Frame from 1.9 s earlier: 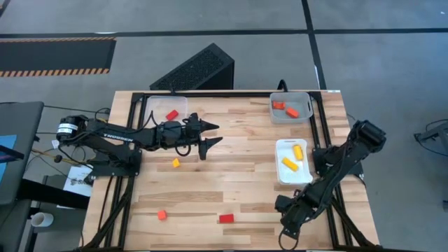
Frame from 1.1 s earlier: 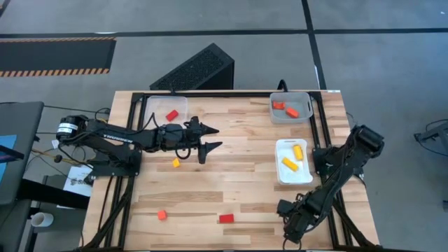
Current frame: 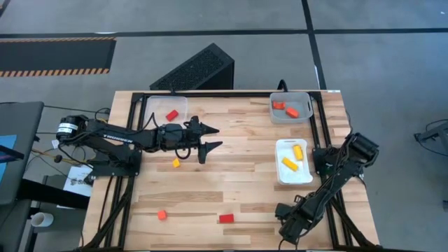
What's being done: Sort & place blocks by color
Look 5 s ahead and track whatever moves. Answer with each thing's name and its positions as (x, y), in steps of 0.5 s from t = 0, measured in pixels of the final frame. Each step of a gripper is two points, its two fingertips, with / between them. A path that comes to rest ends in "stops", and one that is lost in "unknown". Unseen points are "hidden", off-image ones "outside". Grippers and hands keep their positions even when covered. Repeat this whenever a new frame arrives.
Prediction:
small red block: hidden (255, 193) (250, 182) (240, 164) (234, 153) (234, 153) (233, 156) (232, 157) (219, 148) (192, 119) hidden
robot's left gripper: (220, 131)/(222, 142) (220, 132)/(223, 143) (221, 136)/(222, 149) (215, 138)/(217, 151) (223, 144)/(225, 160) (232, 150)/(234, 164) (237, 152)/(238, 159) (237, 152)/(237, 156) (224, 144)/(224, 149) (190, 114)/(192, 118) (175, 105)/(178, 108)
robot's right gripper: (292, 226)/(293, 220) (266, 206)/(267, 200) (242, 181)/(243, 176) (233, 162)/(233, 158) (231, 156)/(231, 151) (231, 155)/(231, 151) (231, 157)/(231, 153) (232, 160)/(231, 152) (232, 164)/(232, 153) stops

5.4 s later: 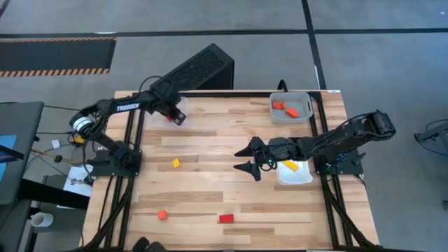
small yellow block: (176, 163) (176, 163) (176, 163) (176, 163) (176, 163) (176, 163) (176, 163) (176, 163) (176, 163) (179, 162) (185, 159)
robot's left gripper: (175, 112)/(178, 114) (175, 111)/(181, 117) (173, 103)/(179, 110) (174, 120)/(179, 129) (182, 135)/(185, 145) (185, 142)/(187, 152) (188, 152)/(190, 163) (177, 154)/(180, 164) (175, 154)/(178, 164) (175, 156)/(178, 165) (185, 157)/(186, 160)
robot's right gripper: (234, 166)/(235, 155) (234, 166)/(235, 154) (233, 165)/(235, 154) (233, 160)/(235, 150) (233, 161)/(235, 150) (233, 160)/(235, 149) (231, 161)/(234, 151) (232, 157)/(235, 147) (232, 159)/(235, 149) (232, 157)/(235, 148) (231, 151)/(236, 143)

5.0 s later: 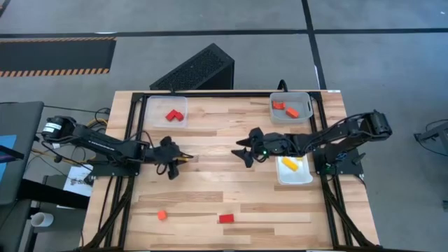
small yellow block: (185, 159) (198, 146) (214, 147) (230, 148) (236, 149) (236, 152) stops
robot's left gripper: (185, 157)/(186, 160) (200, 144)/(201, 149) (208, 141)/(209, 145) (232, 146)/(232, 151) (237, 147)/(237, 151) (237, 149)/(237, 154) (237, 150)/(237, 155) (237, 152)/(237, 156) (237, 152)/(237, 157) (236, 152)/(236, 157) (234, 147)/(235, 159)
robot's right gripper: (231, 151)/(236, 143) (232, 153)/(235, 142) (239, 162)/(237, 151) (246, 157)/(244, 148) (244, 157)/(244, 149) (243, 151)/(244, 144) (240, 153)/(240, 144) (233, 151)/(237, 144) (228, 157)/(226, 151) (227, 157)/(226, 154) (227, 158)/(226, 155)

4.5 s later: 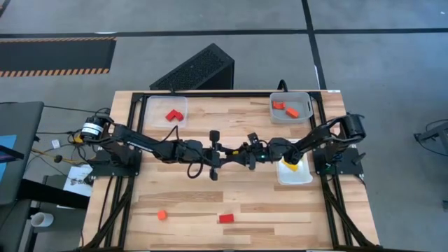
small yellow block: (235, 153) (235, 153) (243, 154) (254, 155) hidden (284, 179) hidden hidden hidden hidden hidden
robot's left gripper: (236, 152)/(236, 157) (234, 147)/(235, 159) (221, 142)/(223, 158) (218, 137)/(220, 152) (220, 134)/(222, 149) (219, 141)/(220, 156) (206, 170)/(205, 182) (177, 188)/(176, 199) (159, 205)/(158, 215) (157, 201)/(158, 218) (160, 204)/(162, 221)
robot's right gripper: (227, 157)/(226, 154) (227, 158)/(226, 155) (231, 160)/(230, 158) (263, 165)/(266, 162) (290, 170)/(297, 165) (287, 168)/(295, 161) (260, 179)/(264, 168) (247, 186)/(249, 174) (243, 186)/(245, 174) stops

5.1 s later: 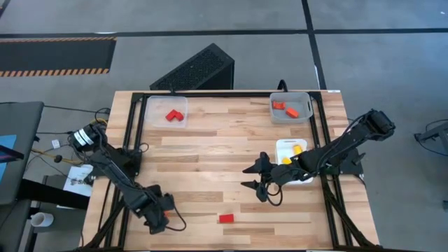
orange cube: (165, 213) hidden (213, 170) (218, 167) (226, 154) (233, 142) hidden hidden hidden hidden hidden
long red block: (226, 218) (226, 218) (226, 218) (226, 218) (226, 218) (226, 218) (226, 218) (226, 218) (226, 218) (227, 217) (227, 199)
robot's left gripper: (161, 202)/(163, 219) (170, 195)/(170, 199) (211, 167)/(212, 174) (221, 162)/(221, 167) (221, 157)/(222, 166) (211, 151)/(213, 167) (229, 177)/(228, 192) (229, 184)/(228, 198) (226, 199)/(223, 214) (232, 208)/(230, 223) (233, 205)/(232, 209)
robot's right gripper: (241, 184)/(243, 172) (241, 184)/(243, 172) (224, 182)/(225, 174) (217, 171)/(215, 165) (217, 167)/(216, 164) (235, 137)/(237, 134) (293, 115)/(299, 114) (291, 116)/(300, 114) (287, 118)/(297, 114) (281, 125)/(291, 122) (275, 126)/(284, 122)

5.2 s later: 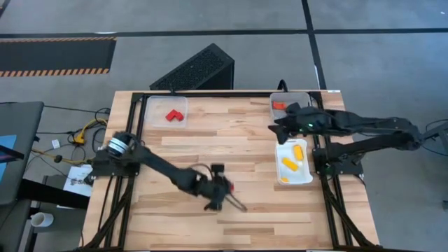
long red block: (227, 186) (187, 124) (170, 115) (171, 118) stops
robot's left gripper: (231, 189)/(230, 193) (193, 126)/(196, 130) (172, 112)/(174, 114) (171, 113)/(176, 117) (174, 110)/(181, 117) (166, 114)/(167, 116) (160, 124)/(160, 124) (152, 128)/(152, 128) (159, 133)/(159, 133) (164, 136)/(164, 136) (165, 139)/(165, 139)
robot's right gripper: (268, 126)/(275, 121) (271, 143)/(274, 135) (261, 157)/(264, 148) (258, 158)/(261, 149) (258, 160)/(261, 151) (280, 154)/(280, 146) (276, 149)/(276, 148) (280, 140)/(280, 140) (291, 134)/(291, 134) (293, 132)/(293, 132) (283, 138)/(283, 138)

